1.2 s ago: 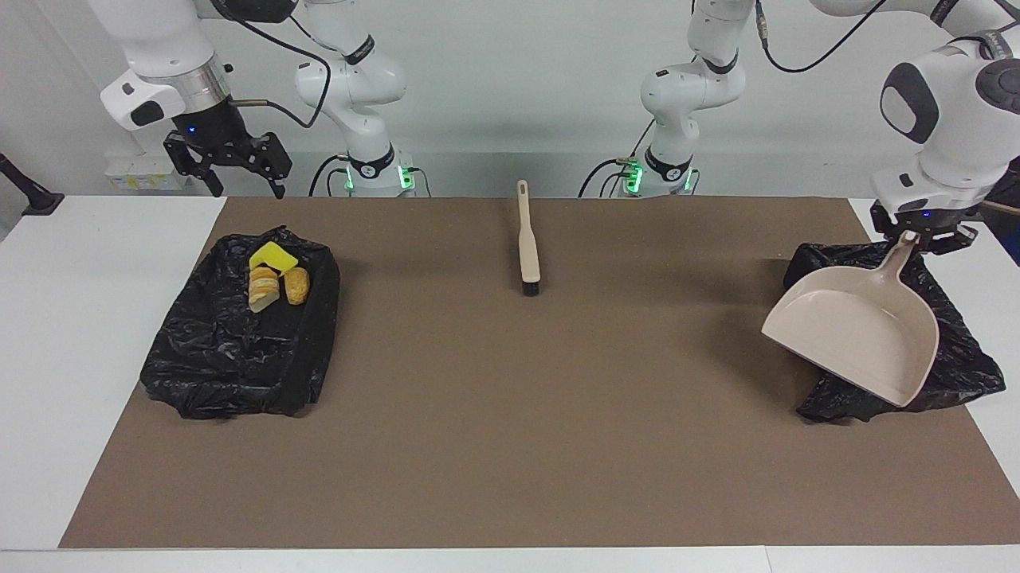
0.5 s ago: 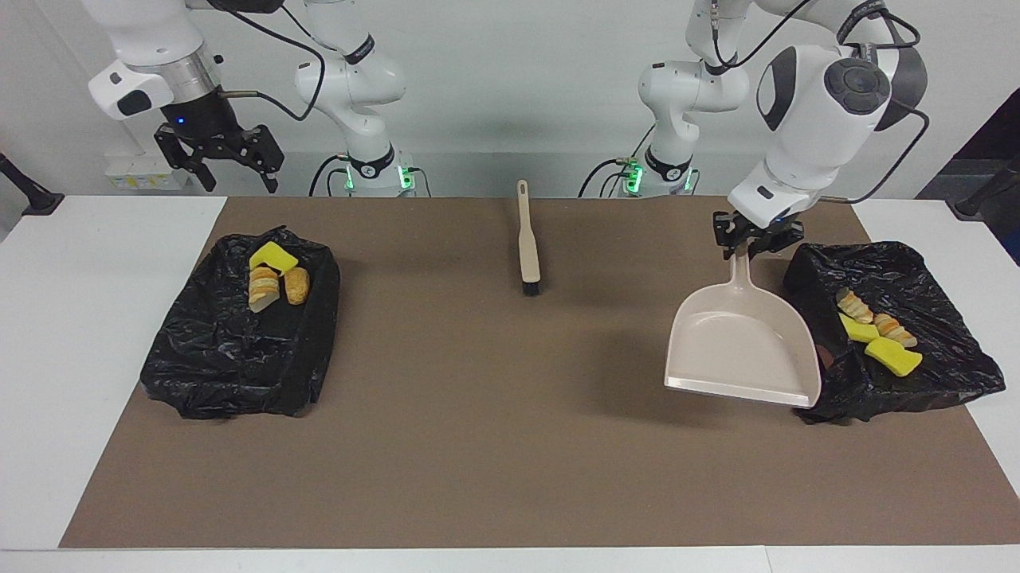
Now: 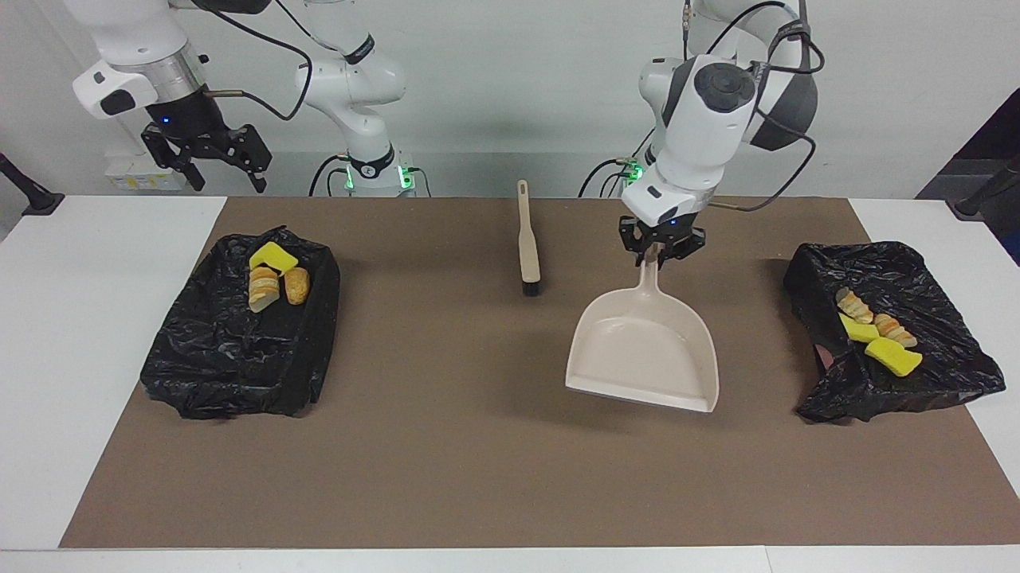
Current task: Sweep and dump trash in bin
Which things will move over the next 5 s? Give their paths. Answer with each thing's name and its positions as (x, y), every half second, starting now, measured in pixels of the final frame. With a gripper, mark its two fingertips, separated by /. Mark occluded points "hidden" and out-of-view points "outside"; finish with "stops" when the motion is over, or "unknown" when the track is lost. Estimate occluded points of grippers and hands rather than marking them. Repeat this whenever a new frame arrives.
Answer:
beige dustpan: (642, 344) (561, 376) (553, 376) stops
robot's left gripper: (638, 264)/(655, 267) (560, 302)/(575, 304) (546, 303)/(561, 304) (546, 308)/(561, 310) (537, 310)/(566, 312) (565, 303)/(610, 301) (672, 311)/(718, 304) (757, 295)/(804, 291) (791, 273)/(846, 275) (790, 240)/(846, 242) (783, 221)/(837, 224)

